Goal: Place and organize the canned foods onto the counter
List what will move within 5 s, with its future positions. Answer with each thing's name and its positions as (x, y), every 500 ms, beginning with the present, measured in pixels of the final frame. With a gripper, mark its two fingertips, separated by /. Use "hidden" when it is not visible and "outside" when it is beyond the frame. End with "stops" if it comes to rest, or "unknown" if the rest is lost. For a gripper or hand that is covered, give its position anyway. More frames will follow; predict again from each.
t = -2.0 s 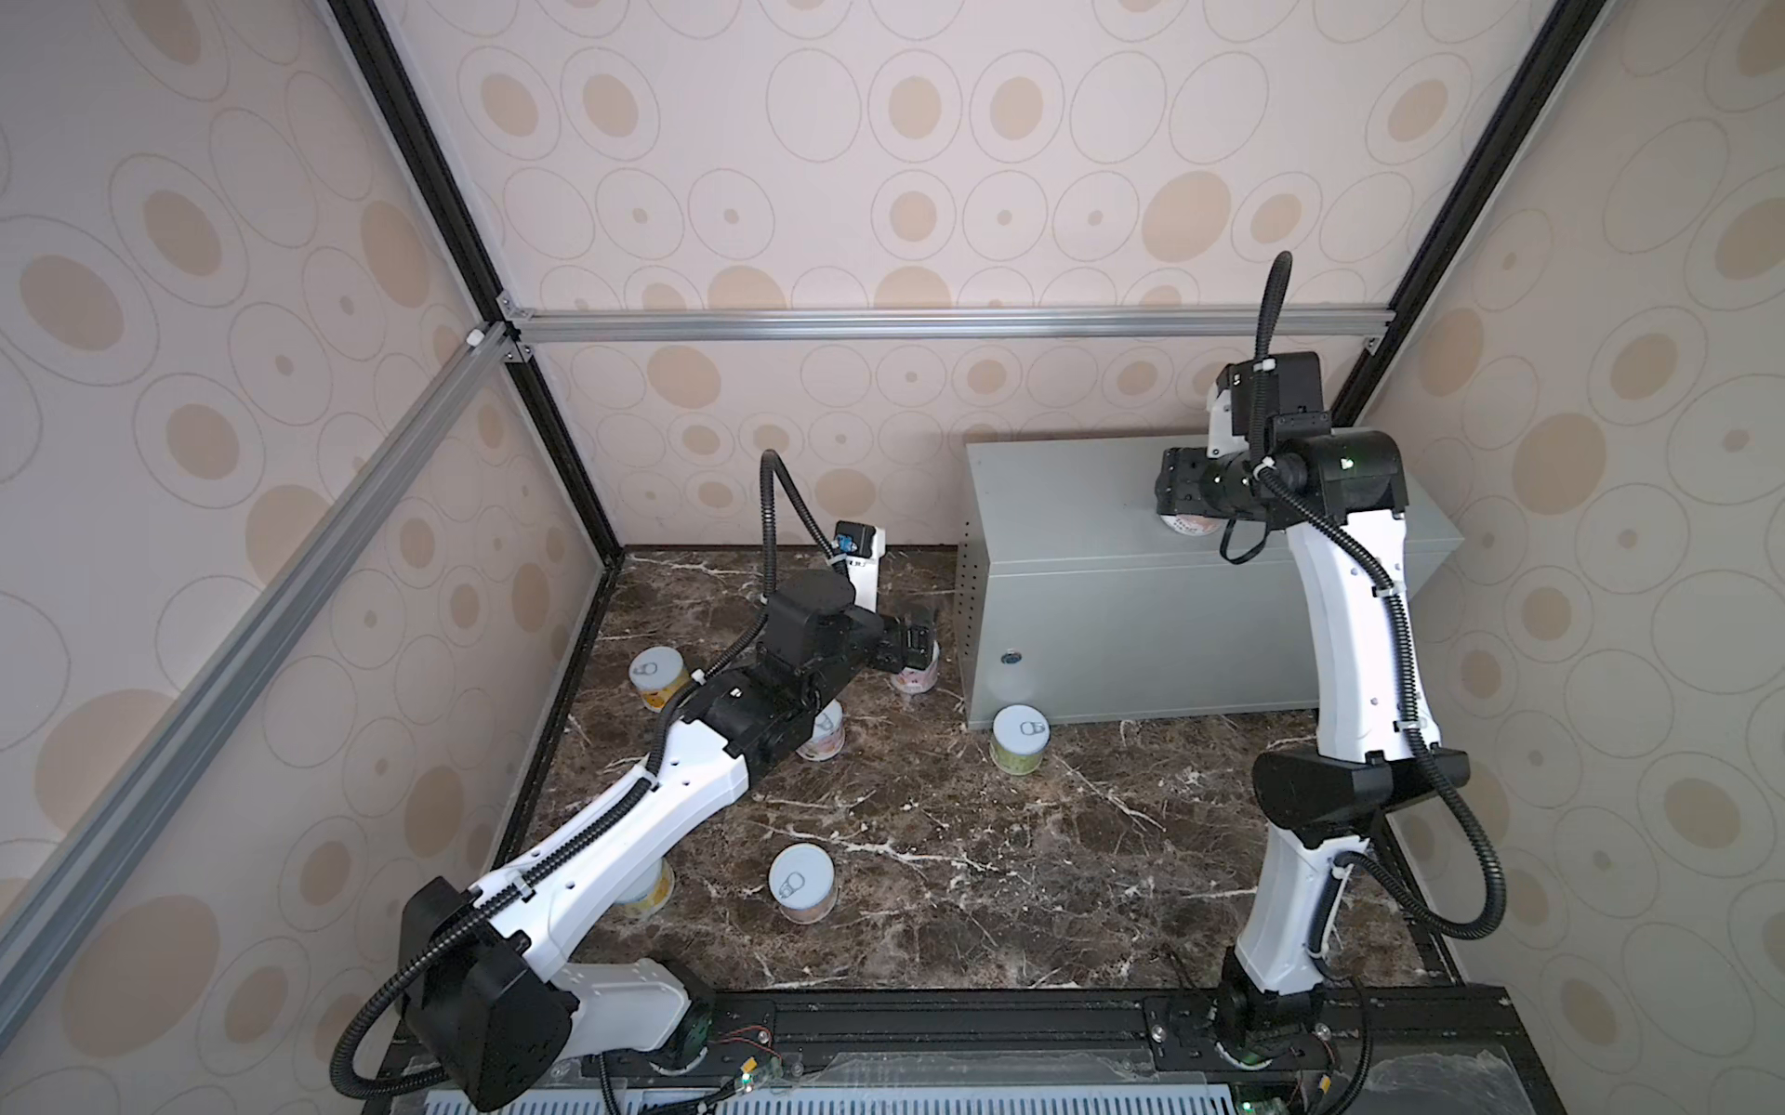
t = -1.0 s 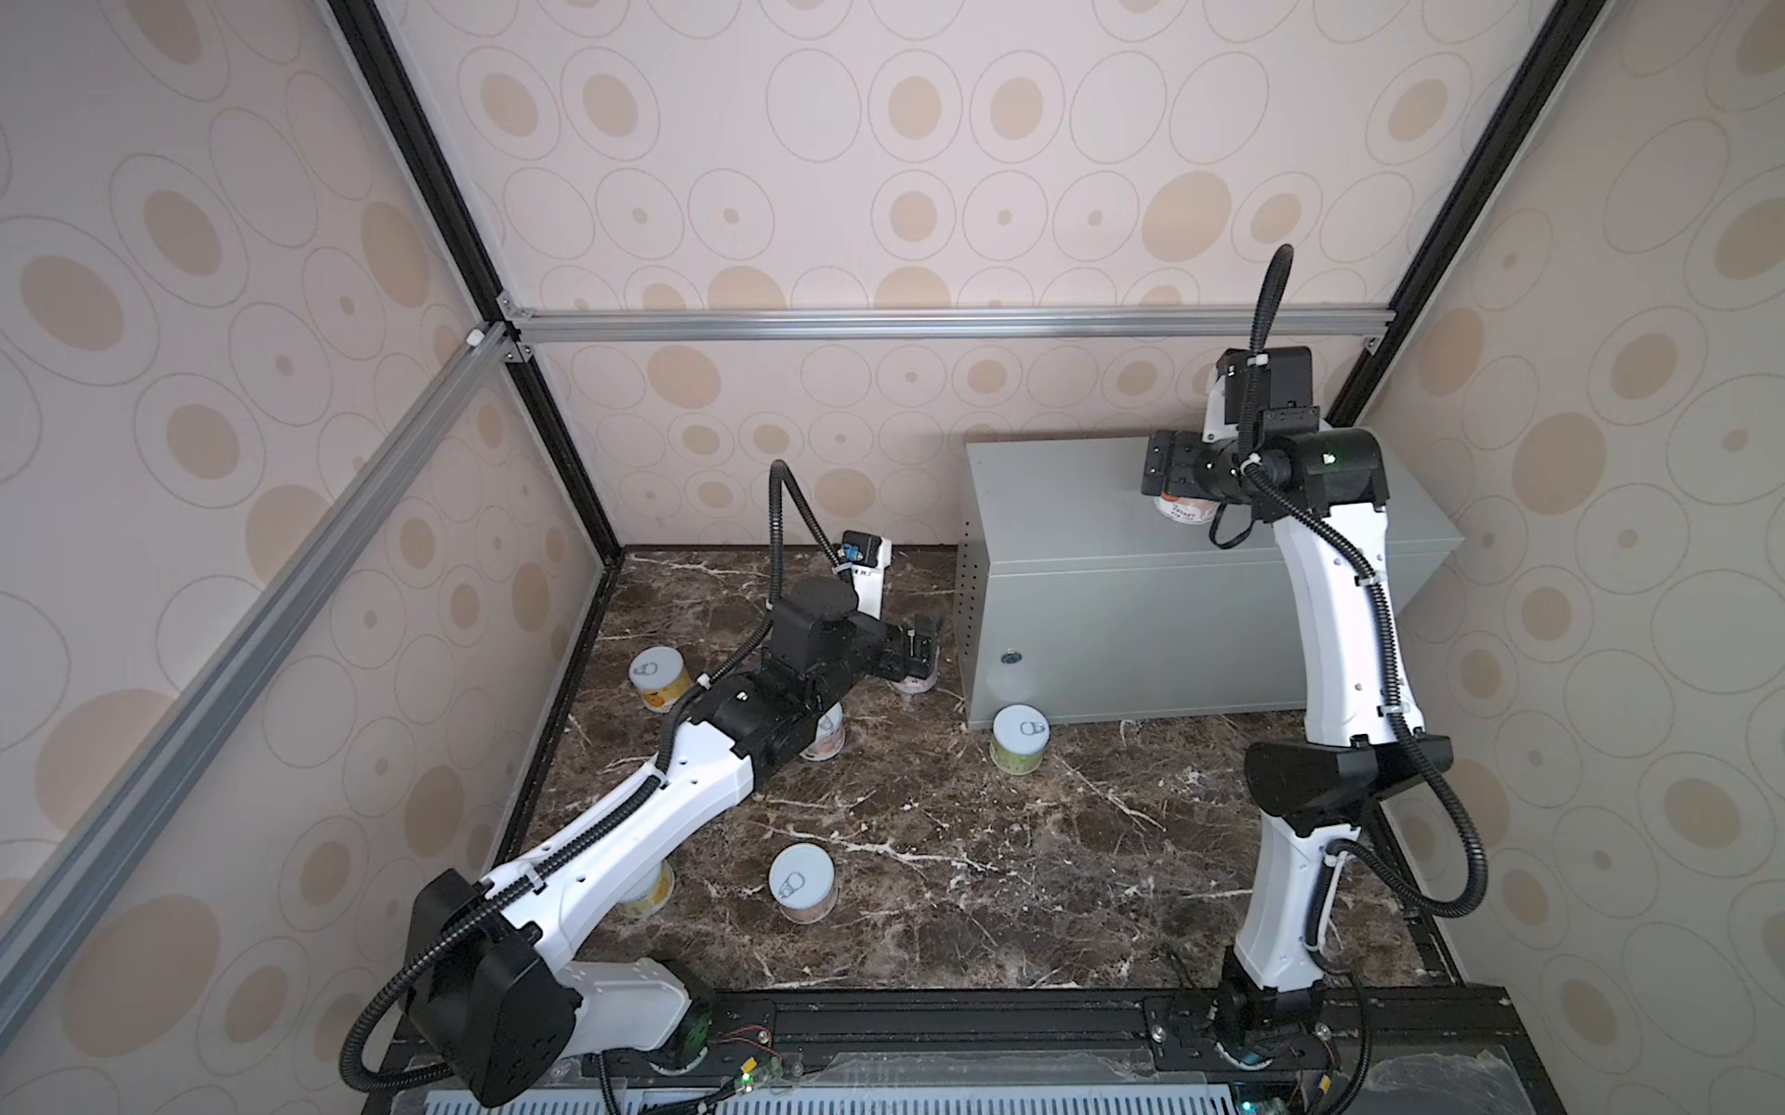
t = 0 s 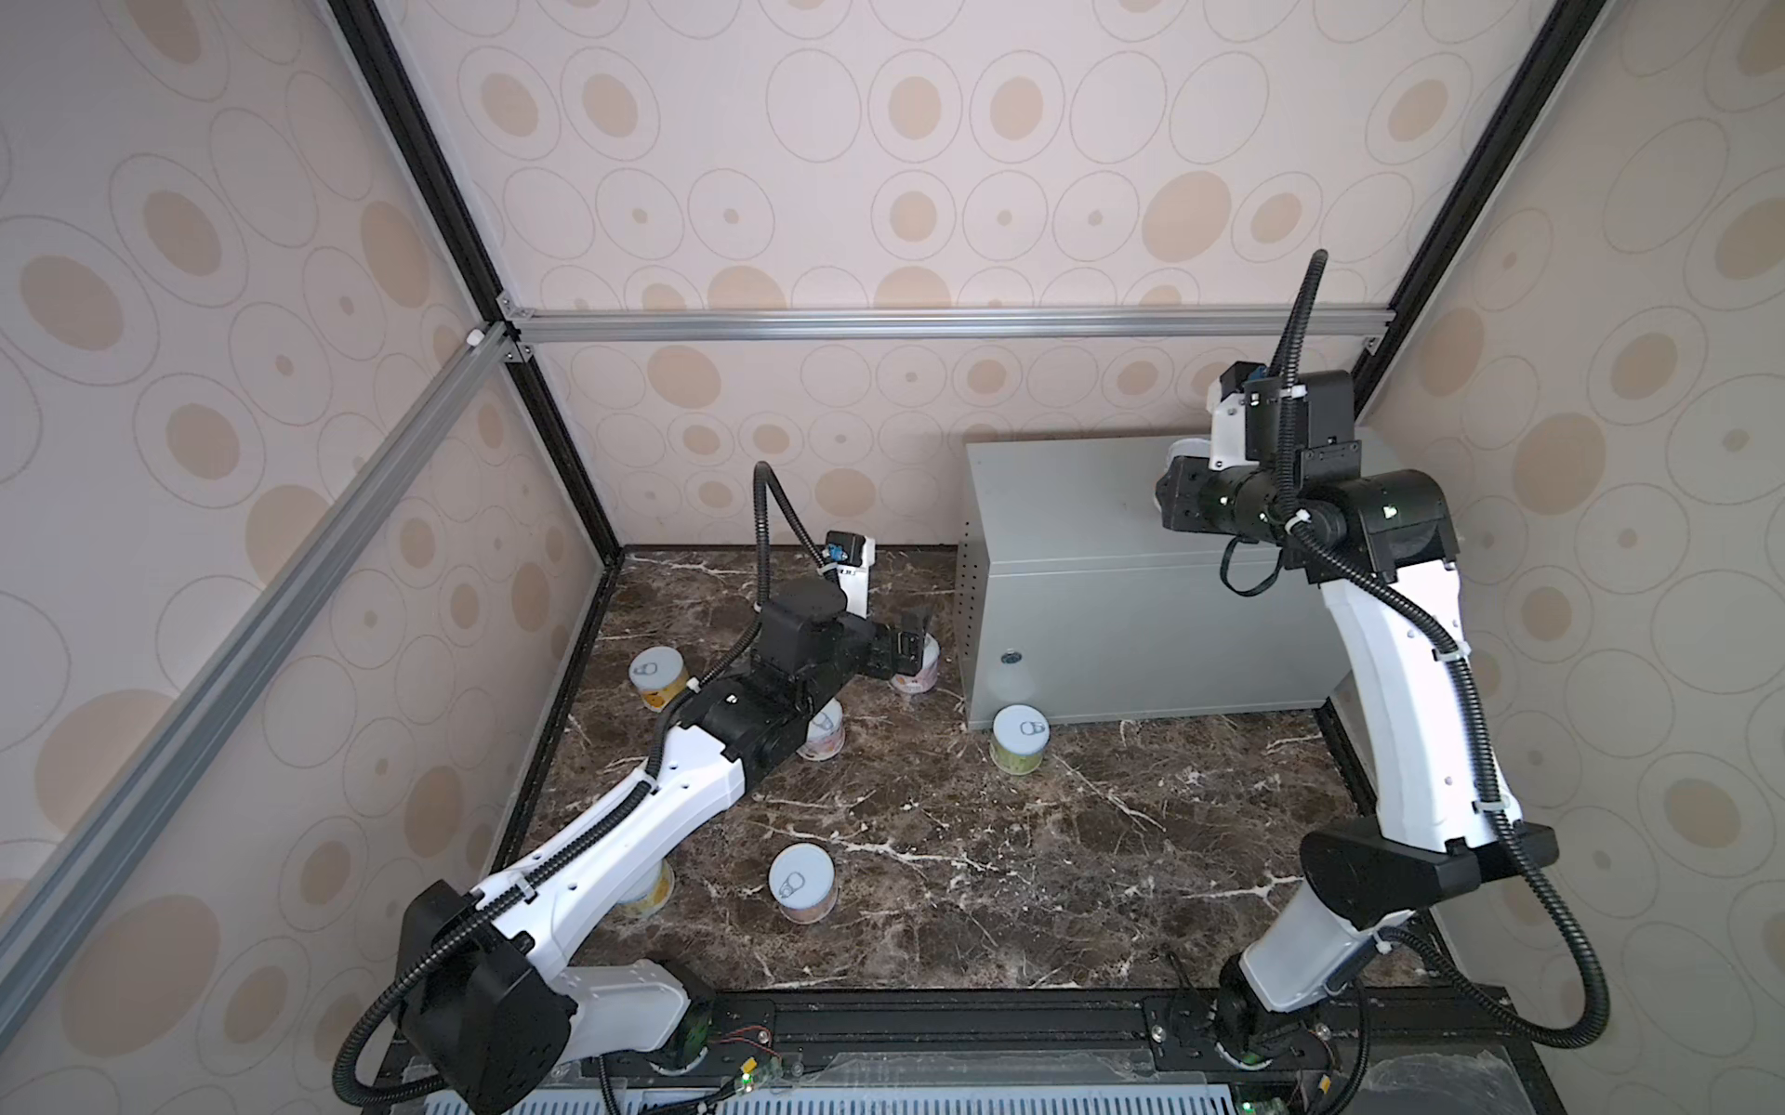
orange-label can: (1188, 482) hidden hidden hidden hidden hidden hidden (1227, 452) stops
robot's left gripper: (853, 596)/(928, 611) (853, 601)/(928, 617) (856, 607)/(930, 622) (856, 606)/(929, 620) (858, 609)/(929, 623) (856, 609)/(927, 623) (844, 596)/(918, 609) (773, 608)/(853, 611) (734, 681)/(808, 667) (707, 699)/(777, 676) (707, 712)/(775, 687)
robot's right gripper: (1158, 488)/(1197, 491) (1146, 489)/(1179, 493) (1156, 484)/(1184, 489) (1161, 484)/(1188, 489) (1156, 474)/(1179, 479) (1140, 468)/(1162, 473) (1102, 462)/(1140, 465) (994, 568)/(1052, 546) (900, 738)/(950, 686) (836, 868)/(872, 804) (807, 916)/(837, 848)

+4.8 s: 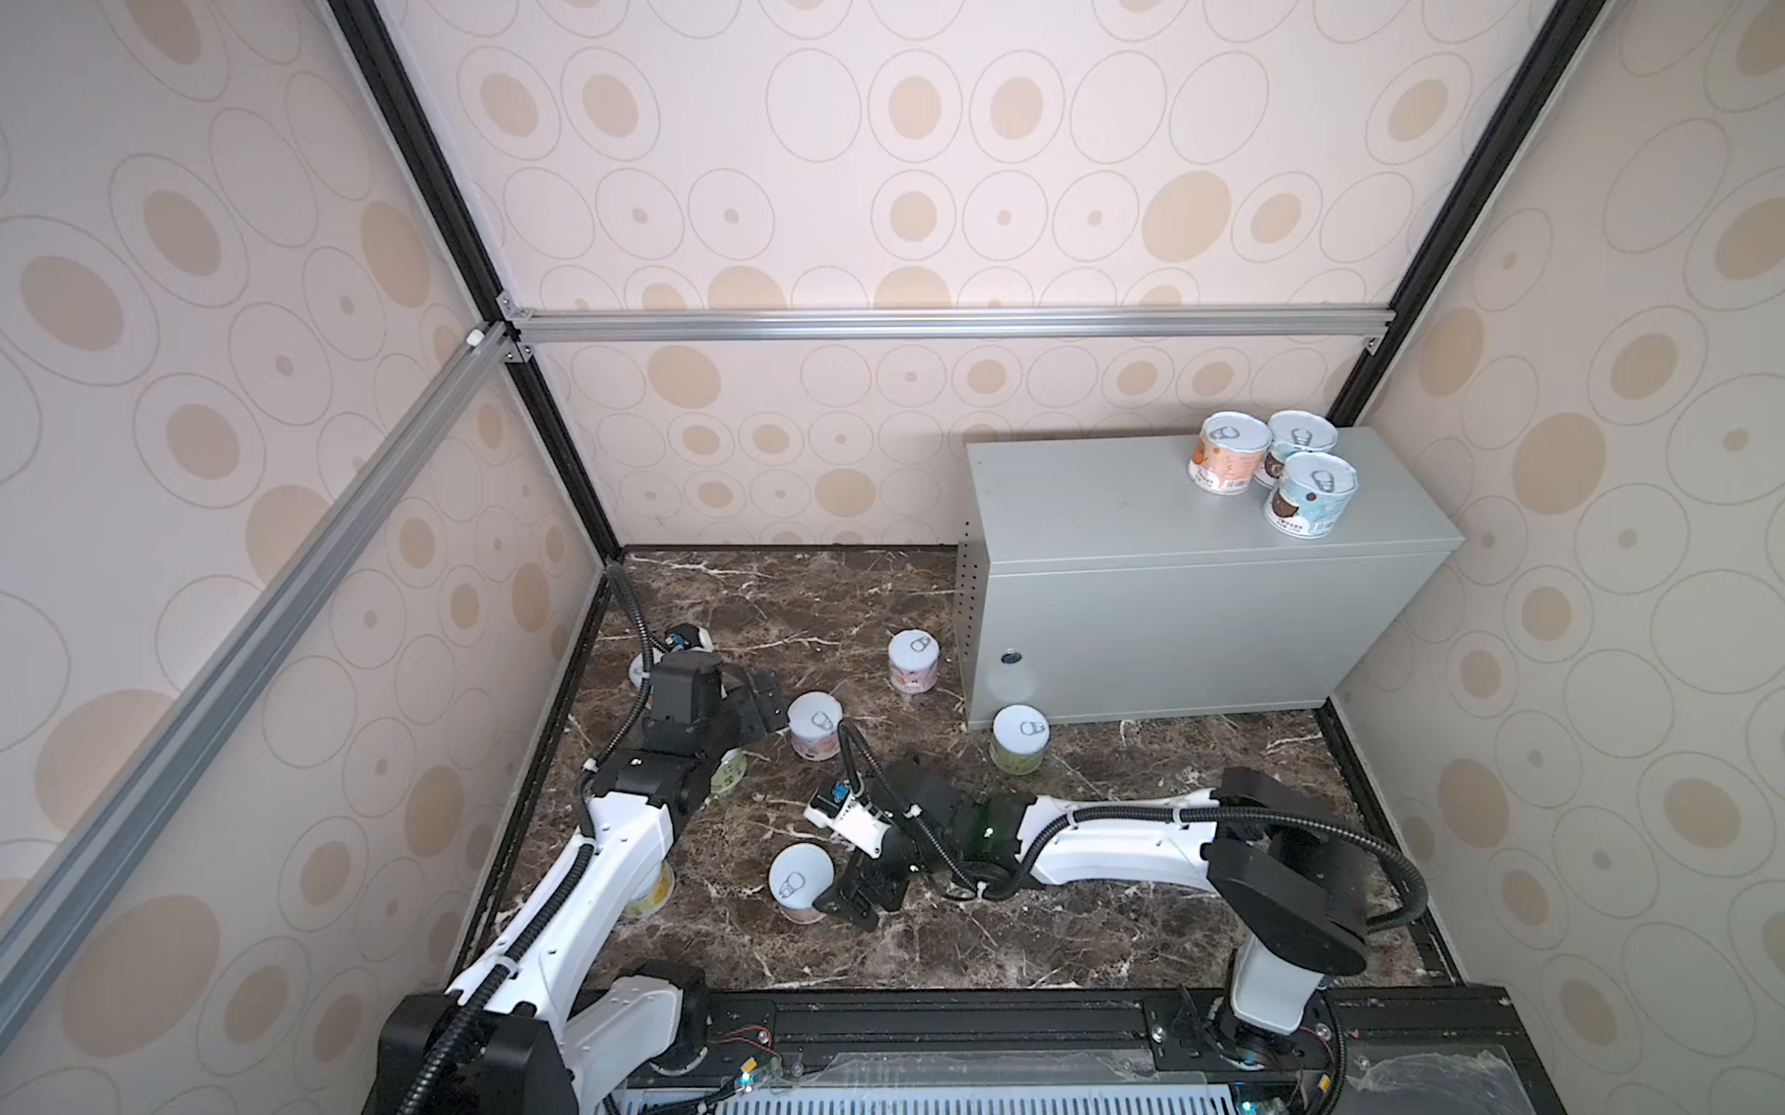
orange and white can: (803, 884) (799, 881) (795, 879) (791, 878) (793, 877) (806, 872) (844, 830) (901, 764) (996, 671) (1088, 586) (1158, 534)
robot's left gripper: (706, 709)/(775, 685) (709, 715)/(775, 690) (706, 712)/(771, 686) (707, 712)/(771, 685) (705, 713)/(769, 687) (709, 711)/(772, 685) (716, 706)/(779, 683) (773, 660)/(841, 649) (793, 626)/(865, 623) (793, 631)/(866, 634) (800, 642)/(871, 647)
robot's right gripper: (815, 907)/(846, 838) (802, 932)/(828, 864) (779, 921)/(803, 859) (772, 922)/(797, 858) (760, 910)/(782, 854) (787, 912)/(809, 858) (807, 872)/(836, 817) (866, 788)/(907, 744) (959, 695)/(1010, 666) (1056, 597)/(1120, 579) (1104, 538)/(1177, 524)

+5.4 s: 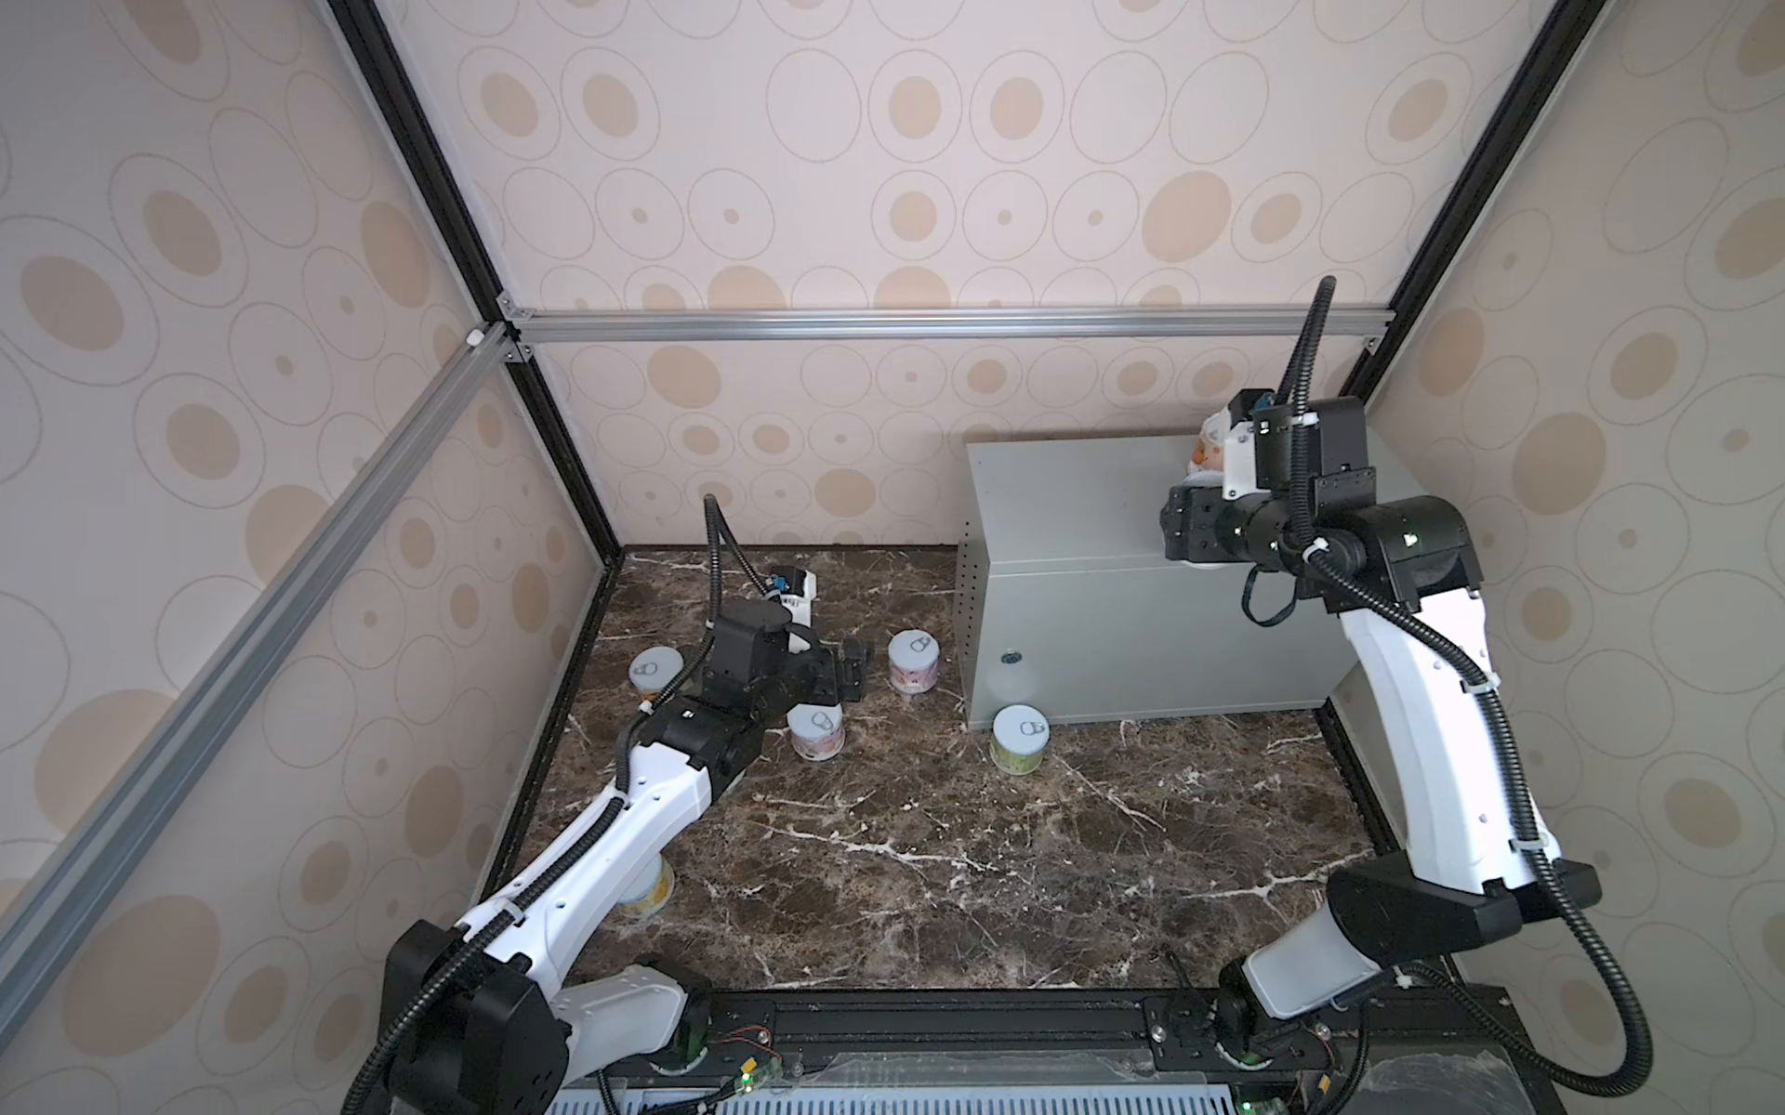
robot's right gripper: (1164, 517)/(1237, 516) (1193, 489)/(1260, 498) (1186, 484)/(1251, 492) (1177, 489)/(1241, 495) (1172, 477)/(1252, 484) (1202, 461)/(1293, 470) (1149, 465)/(1203, 465) (1111, 486)/(1143, 485) (1137, 480)/(1168, 481) (1157, 478)/(1186, 480) (1165, 479)/(1194, 481)

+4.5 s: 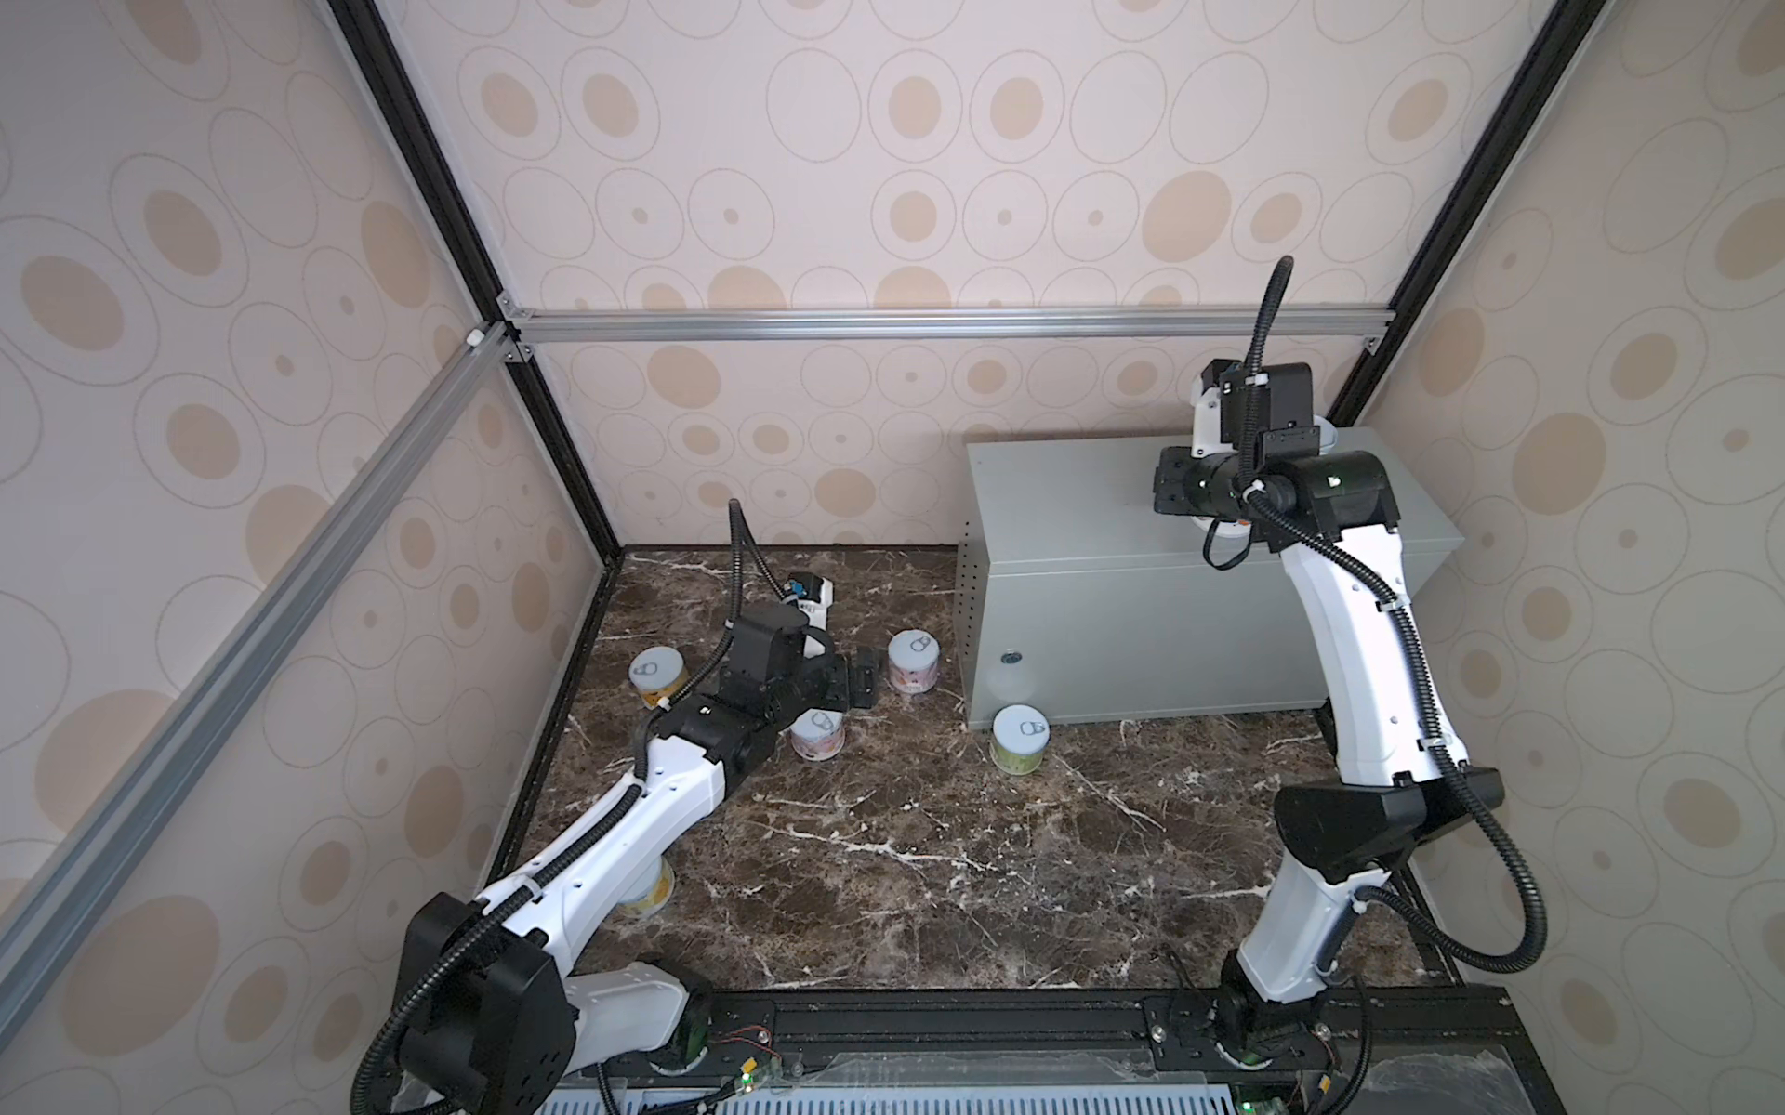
robot's left gripper: (815, 651)/(885, 658) (816, 652)/(885, 659) (817, 653)/(886, 660) (814, 653)/(883, 659) (800, 654)/(871, 659) (786, 666)/(859, 669) (781, 698)/(851, 697) (781, 719)/(849, 716) (780, 734)/(847, 729) (787, 731)/(848, 725) (793, 726)/(844, 722)
robot's right gripper: (1157, 478)/(1186, 480) (1165, 479)/(1194, 481) (1166, 483)/(1194, 485) (1137, 484)/(1177, 485) (1081, 496)/(1149, 483) (1018, 605)/(1086, 581) (965, 700)/(1020, 661) (950, 762)/(997, 723) (942, 784)/(986, 745) (938, 806)/(982, 772) (941, 811)/(988, 778)

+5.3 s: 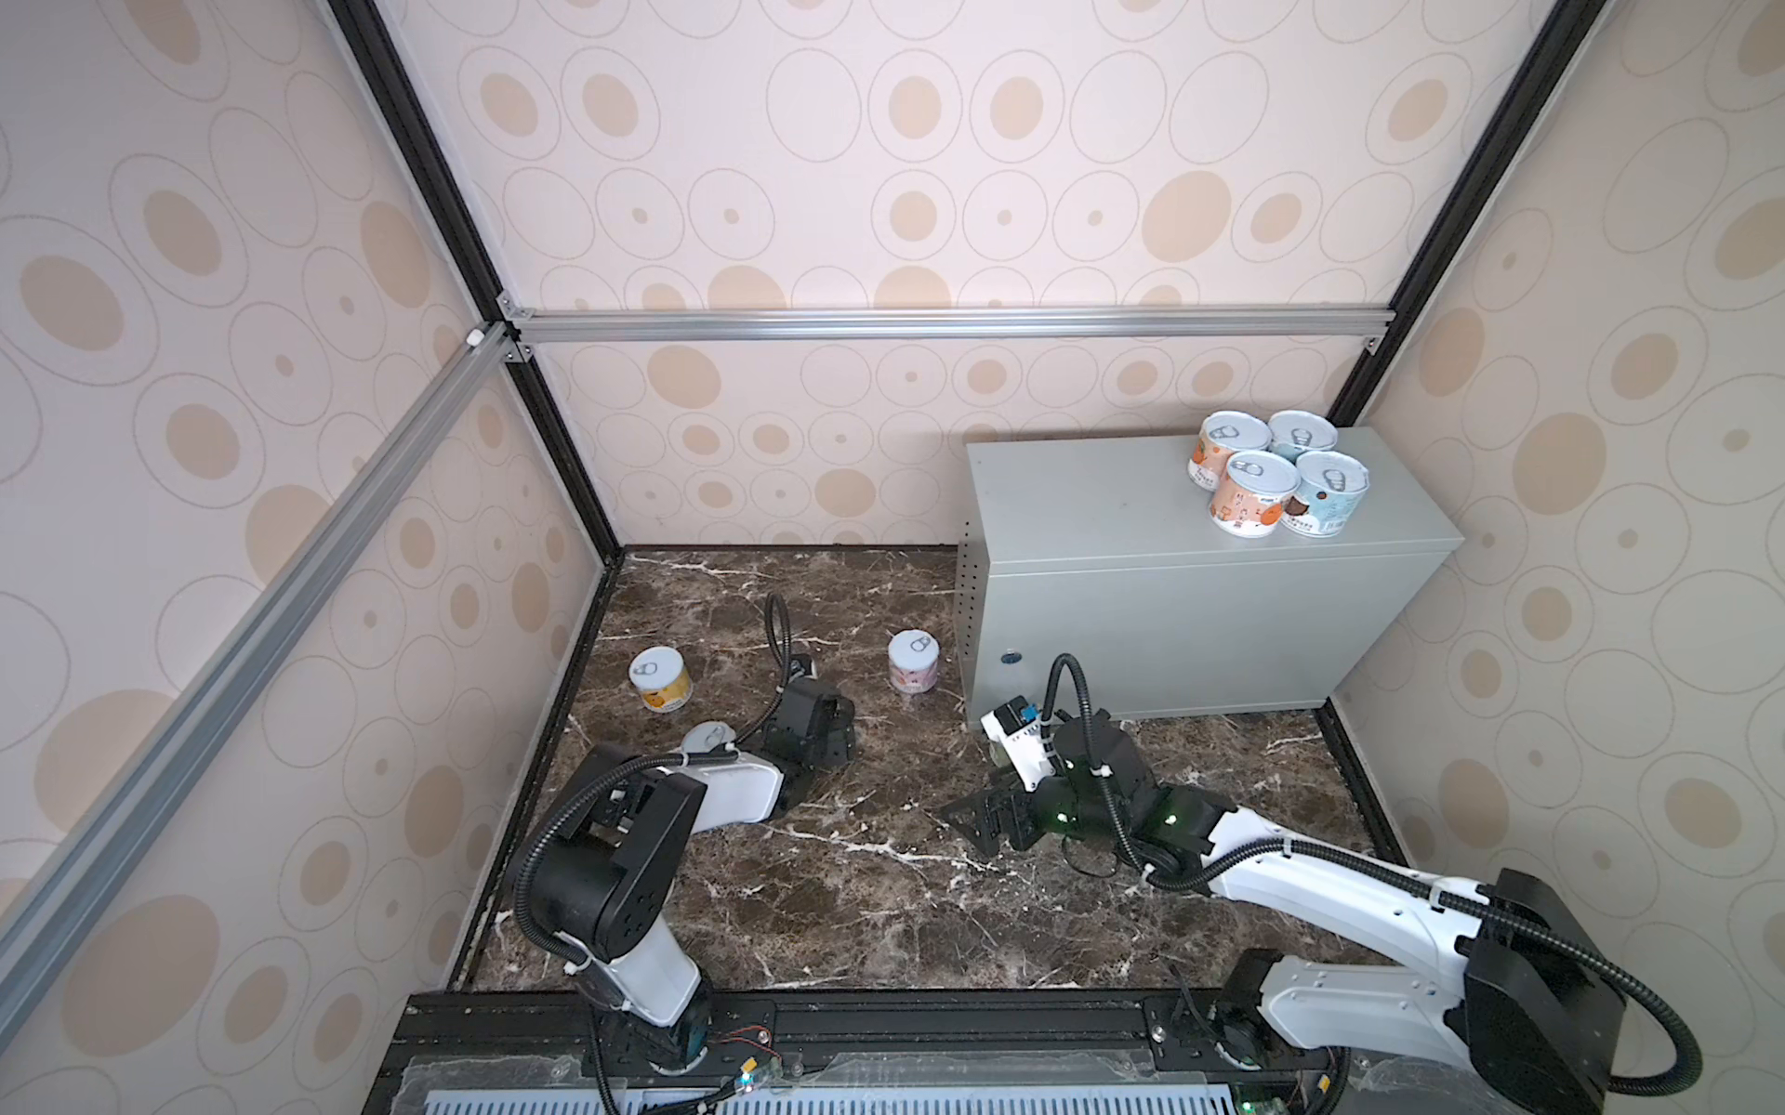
pink-label can: hidden hidden hidden (800, 663) (816, 606) (838, 552) (878, 496) (938, 478) (986, 483) (1004, 491) (1022, 499)
robot's left gripper: (794, 725)/(845, 721) (786, 708)/(839, 703) (768, 703)/(824, 698) (776, 667)/(835, 669) (790, 607)/(850, 616) (813, 554)/(874, 565) (850, 494)/(911, 508) (924, 455)/(984, 474) (971, 480)/(1028, 503) (1000, 483)/(1059, 510) (1014, 482)/(1085, 516)

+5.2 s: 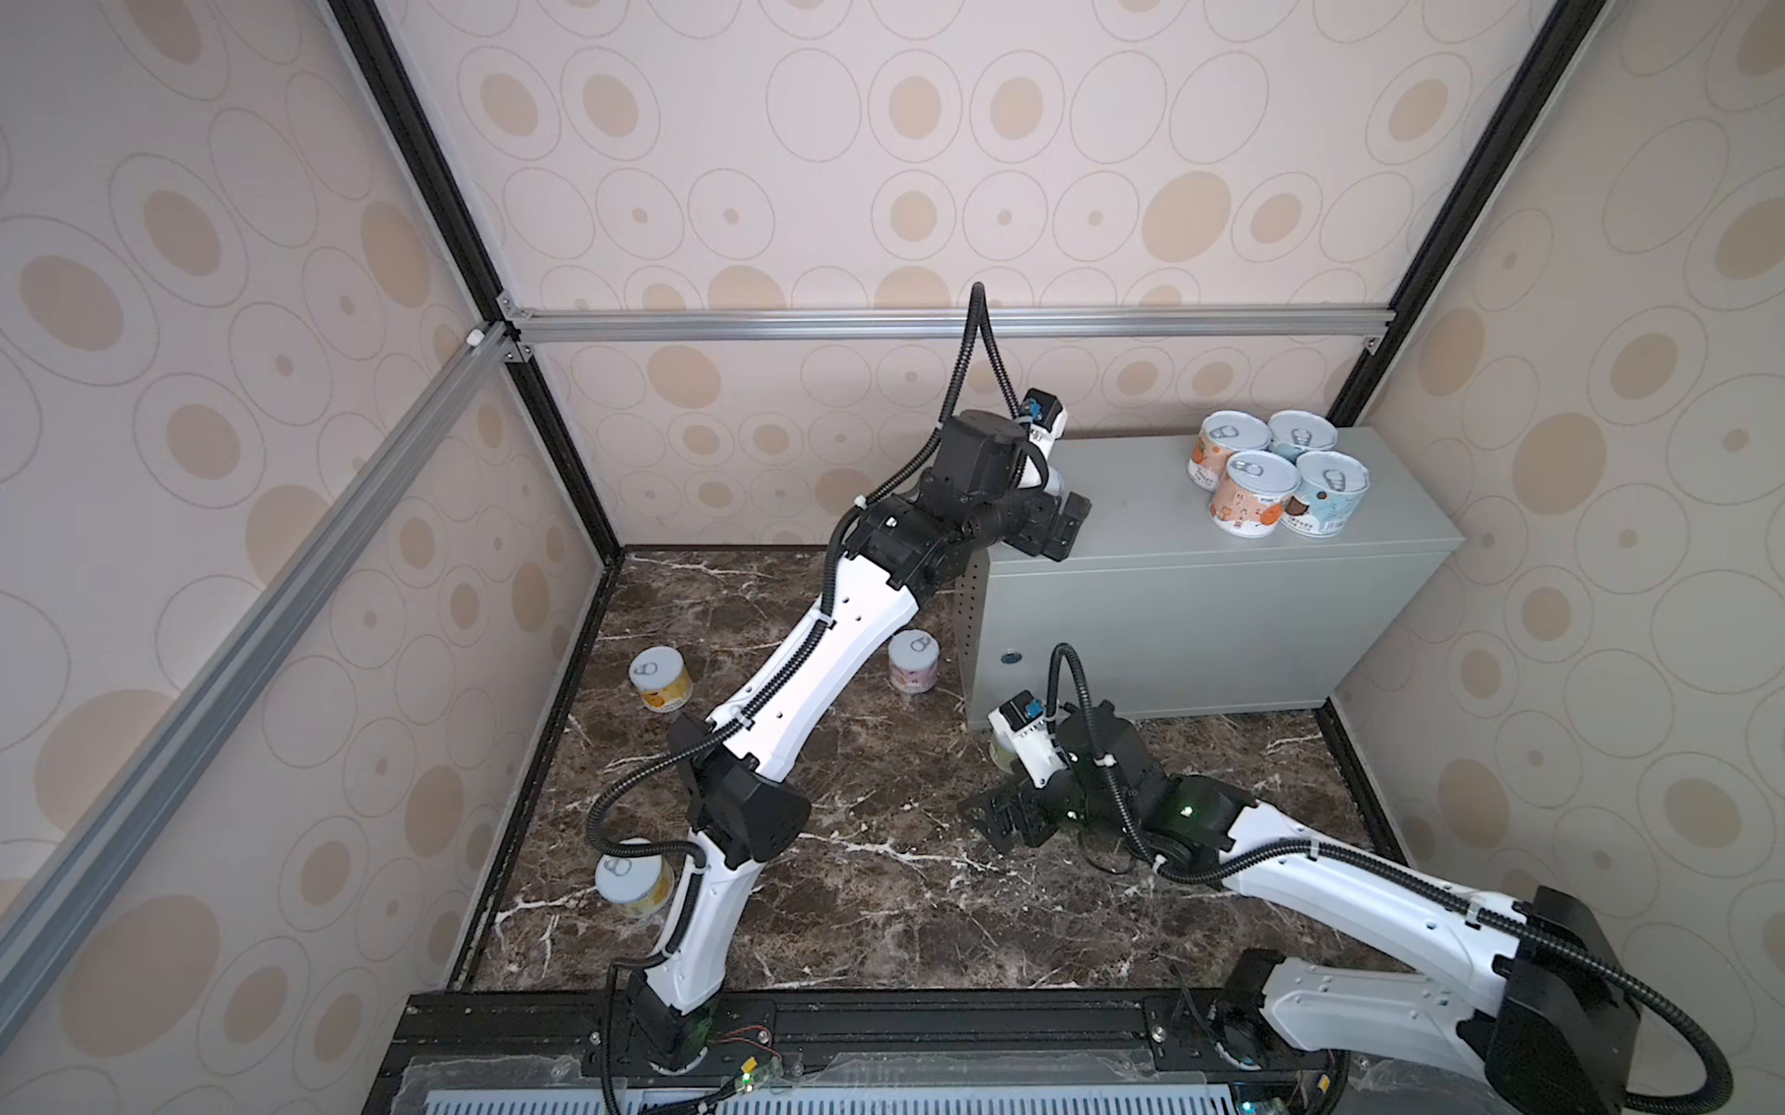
pink-label can: (1029, 502) (1028, 502) (1026, 502) (1026, 502) (1026, 502) (1026, 502) (1034, 499) (1071, 485) (1122, 466) (1146, 457) (1149, 457)
robot's left gripper: (1016, 474)/(1088, 509) (962, 430)/(1048, 467) (888, 516)/(973, 547) (815, 608)/(893, 625) (813, 647)/(887, 664) (813, 647)/(887, 664) (812, 649)/(885, 665) (813, 650)/(886, 667) (819, 653)/(891, 670) stops
robot's right gripper: (959, 808)/(1012, 769) (986, 778)/(1043, 736) (1010, 699)/(1082, 664) (1015, 618)/(1100, 584) (1010, 525)/(1093, 505) (989, 496)/(1069, 480) (999, 494)/(1060, 483) (1051, 473)/(1112, 469) (1087, 454)/(1148, 453) (1125, 441)/(1186, 444) (1126, 440)/(1186, 442)

